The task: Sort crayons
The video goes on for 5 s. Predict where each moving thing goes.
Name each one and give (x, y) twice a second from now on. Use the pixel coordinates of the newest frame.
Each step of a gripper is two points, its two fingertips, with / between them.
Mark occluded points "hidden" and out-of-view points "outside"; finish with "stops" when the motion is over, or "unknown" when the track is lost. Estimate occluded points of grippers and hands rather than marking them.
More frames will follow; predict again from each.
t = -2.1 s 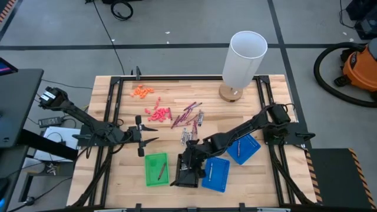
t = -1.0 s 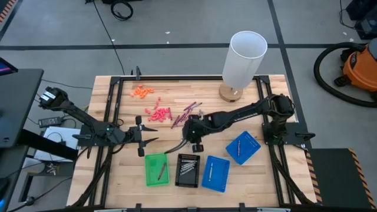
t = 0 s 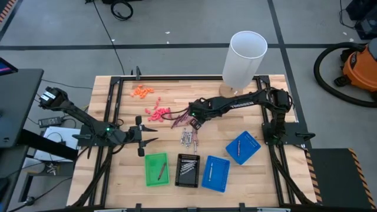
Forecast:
robot's right gripper: (199, 117)/(202, 115) (201, 115)/(205, 112) (203, 118)/(207, 115) (207, 125)/(209, 120) (214, 131)/(213, 126) (218, 133)/(217, 129) (216, 132)/(216, 131) (211, 130)/(211, 130) (206, 131)/(206, 130) (198, 137)/(198, 136) (194, 142)/(194, 142)

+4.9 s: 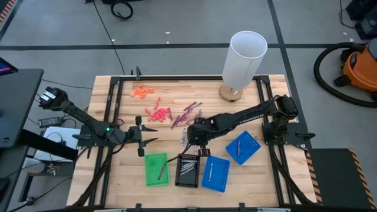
robot's right gripper: (195, 141)/(195, 141) (191, 148)/(190, 147) (186, 158)/(185, 158) (186, 163)/(186, 163) (189, 164)/(188, 161) (188, 142)/(189, 139) (193, 129)/(195, 126) (195, 129)/(198, 125) (197, 129)/(200, 125) (199, 130)/(200, 128) (200, 129)/(200, 129)

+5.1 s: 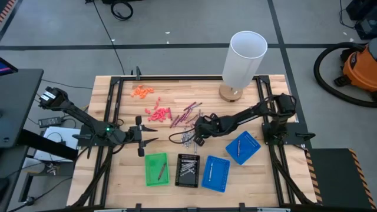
reddish pink crayon: (193, 126) (184, 134) (178, 140) (172, 145) (166, 150) (161, 153) (161, 151) (161, 148) (161, 148) (161, 148) (158, 161)
robot's left gripper: (158, 131)/(159, 138) (158, 131)/(159, 138) (158, 131)/(159, 137) (158, 129)/(159, 135) (158, 130)/(159, 136) (158, 145)/(156, 152) (159, 145)/(157, 152) (158, 147)/(157, 149) (158, 147)/(158, 148) (158, 147)/(158, 148) (153, 159)/(153, 160)
robot's right gripper: (200, 129)/(200, 129) (188, 136)/(188, 136) (180, 143)/(180, 142) (177, 146)/(177, 146) (164, 158)/(164, 157) (165, 154)/(165, 153) (164, 150)/(164, 149) (164, 149)/(164, 148) (164, 150)/(164, 148) (163, 151)/(164, 146) (168, 149)/(169, 144)

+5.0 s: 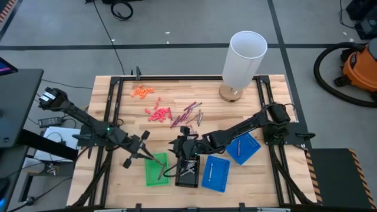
reddish pink crayon: (158, 161) (154, 167) (151, 170) stops
robot's left gripper: (153, 159)/(153, 160) (151, 165)/(150, 166) (148, 169)/(147, 170) (151, 167)/(147, 171) (152, 166)/(149, 170) (153, 165)/(149, 169) (153, 164)/(150, 168) (155, 161)/(152, 165) (158, 152)/(155, 156) (157, 147)/(155, 152) (156, 146)/(154, 151)
robot's right gripper: (168, 149)/(169, 144) (168, 148)/(169, 143) (168, 148)/(169, 143) (182, 137)/(184, 133) (198, 125)/(201, 122) (201, 121)/(204, 119) (200, 118)/(203, 114) (203, 121)/(203, 117) (202, 119)/(201, 115) (201, 119)/(200, 116) (201, 120)/(200, 118)

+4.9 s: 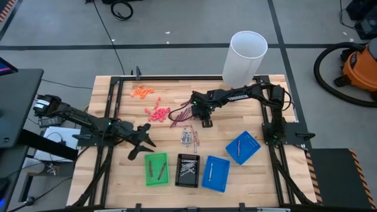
robot's left gripper: (156, 147)/(154, 152) (158, 140)/(157, 144) (158, 140)/(157, 144) (158, 140)/(157, 144) (158, 140)/(157, 145) (158, 140)/(157, 145) (158, 140)/(157, 145) (158, 140)/(157, 145) (158, 140)/(157, 144) (158, 138)/(157, 143) (160, 134)/(160, 139)
robot's right gripper: (201, 120)/(200, 117) (197, 123)/(196, 122) (183, 142)/(183, 141) (185, 162)/(185, 161) (187, 165)/(187, 164) (187, 166)/(187, 163) (187, 166)/(187, 163) (189, 166)/(189, 162) (185, 142)/(185, 137) (182, 131)/(183, 126) (182, 129)/(182, 124)

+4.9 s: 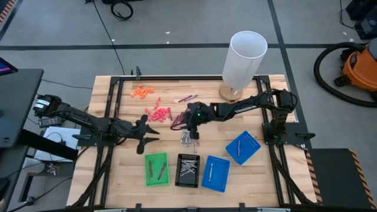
robot's left gripper: (160, 134)/(159, 139) (161, 131)/(161, 136) (159, 129)/(159, 134) (157, 124)/(158, 128) stops
robot's right gripper: (181, 128)/(180, 123) (183, 129)/(183, 124) (187, 120)/(188, 116) (185, 116)/(186, 112) (184, 109)/(185, 104) (182, 102)/(184, 98) (184, 97)/(186, 94) (185, 98)/(188, 95) (185, 101)/(186, 98) (185, 103)/(186, 99) (188, 100)/(190, 97)

